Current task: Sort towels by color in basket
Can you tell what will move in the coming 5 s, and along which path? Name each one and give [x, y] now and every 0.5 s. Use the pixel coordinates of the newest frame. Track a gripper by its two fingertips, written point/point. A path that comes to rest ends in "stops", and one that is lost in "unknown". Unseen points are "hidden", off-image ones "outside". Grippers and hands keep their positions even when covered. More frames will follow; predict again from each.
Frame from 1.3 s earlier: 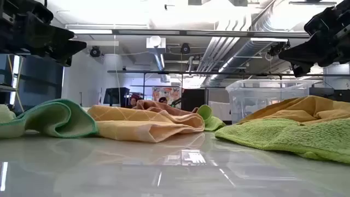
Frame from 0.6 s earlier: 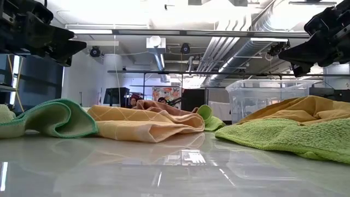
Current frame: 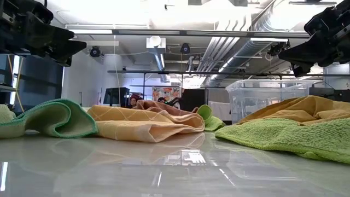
mustard orange towel: [304, 111] [304, 111] [304, 111] [304, 111] [304, 111] [304, 111] [304, 112] [302, 107] [299, 71] [295, 25] hidden
left gripper: [74, 34]/[86, 44] [77, 33]/[87, 44] [79, 33]/[89, 44] [81, 32]/[90, 44] stops
right gripper: [278, 55]/[280, 57] [276, 48]/[278, 50] [274, 41]/[276, 42] [272, 33]/[273, 35] [273, 46]/[277, 46] [290, 83]/[303, 85] [296, 109]/[303, 111] [296, 106]/[300, 107] [296, 100]/[299, 101] outside outside

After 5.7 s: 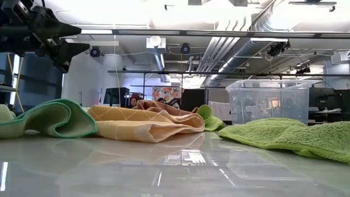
lime green towel: [294, 137] [294, 137] [294, 137] [294, 137] [294, 137] [294, 138] [296, 138] [280, 122] [252, 73] [251, 49] [256, 81]
left gripper: [81, 31]/[90, 45] [81, 31]/[90, 45] [82, 26]/[90, 43] [82, 17]/[90, 36] [82, 17]/[90, 37] [82, 19]/[90, 39] stops
right gripper: outside outside outside [294, 12]/[297, 12] [245, 56]/[251, 52] [256, 106]/[273, 98] [266, 126]/[281, 125] [263, 105]/[270, 105] [247, 49]/[250, 49] [251, 32]/[253, 32] [254, 61]/[256, 61]

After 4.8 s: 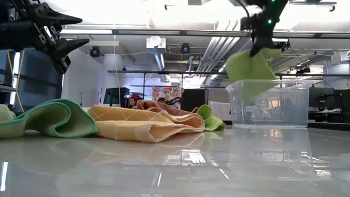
lime green towel: [252, 73] [263, 93] [272, 110] [272, 117] stops
lime green towel: [207, 120] [207, 120] [207, 120] [207, 120] [207, 120] [208, 121] [208, 123] [221, 115] [241, 68] [255, 47] [263, 74]
right gripper: [250, 56]/[253, 56] [260, 69]/[262, 69] [263, 75]/[266, 75] [238, 53]/[242, 54] [210, 50]/[213, 54] [206, 91]/[213, 92] [206, 119]/[212, 118] [219, 103]/[222, 103] [243, 48]/[246, 49] [259, 24]/[261, 24] [262, 52]/[265, 52]

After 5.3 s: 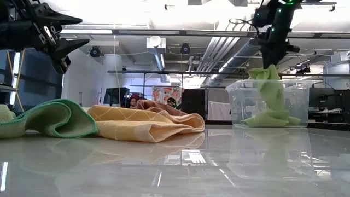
lime green towel: [270, 89] [262, 109] stops
light orange checked towel: [144, 124] [144, 124] [144, 124] [144, 124] [144, 125] [167, 81] [196, 26] hidden hidden hidden hidden
right gripper: [266, 70]/[269, 69] [258, 69]/[264, 72] [200, 25]/[203, 34] [156, 68]/[161, 80] [135, 114]/[139, 117] outside outside outside outside outside outside

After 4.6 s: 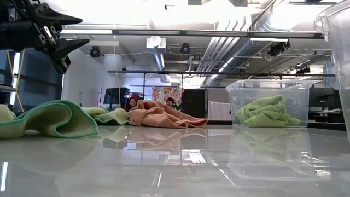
light orange checked towel: hidden hidden hidden hidden hidden hidden [347, 77] [346, 85] [346, 85] [346, 85] hidden

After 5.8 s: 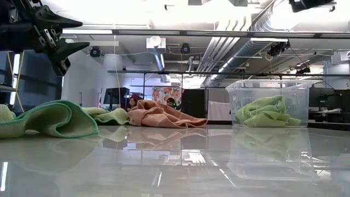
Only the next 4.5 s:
salmon pink towel: [163, 115] [163, 115] [163, 115] [163, 115] [163, 115] [170, 116] [181, 114] [206, 101] [209, 105] [208, 108]
right gripper: outside outside [247, 15]/[259, 28] [162, 50]/[174, 63] [160, 97]/[171, 102] [170, 112]/[177, 114] [182, 118]/[186, 118] [201, 90]/[206, 92] [201, 94]/[212, 96] [189, 109]/[198, 111]

